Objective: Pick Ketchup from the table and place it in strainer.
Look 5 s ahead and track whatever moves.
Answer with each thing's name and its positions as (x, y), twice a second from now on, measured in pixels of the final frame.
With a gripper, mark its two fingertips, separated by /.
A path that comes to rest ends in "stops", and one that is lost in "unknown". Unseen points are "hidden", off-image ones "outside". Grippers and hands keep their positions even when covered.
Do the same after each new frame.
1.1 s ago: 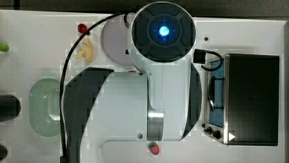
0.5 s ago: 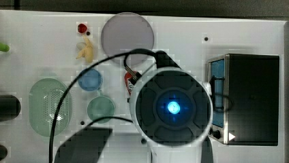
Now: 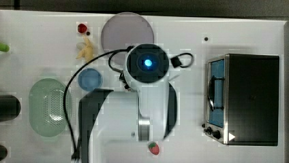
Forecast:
red ketchup bottle: (133, 89) (133, 89) (133, 89) (133, 88) (134, 87) (132, 83) (113, 72) (79, 75) (51, 98) (49, 102) (52, 103)
robot gripper: (133, 79)/(158, 74) (129, 85)/(149, 76) (127, 86)/(146, 79) (127, 87)/(144, 81) (129, 87)/(141, 83) (126, 83)/(138, 80) (107, 75)/(120, 71) (71, 81)/(85, 78) (44, 100)/(58, 98) (40, 102)/(57, 100) (39, 100)/(61, 98)

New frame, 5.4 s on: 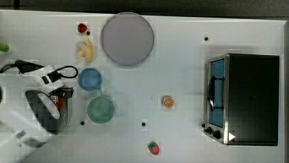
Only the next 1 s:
robot gripper: (39, 98)/(64, 97) (94, 85)/(124, 86) (149, 73)/(185, 75)

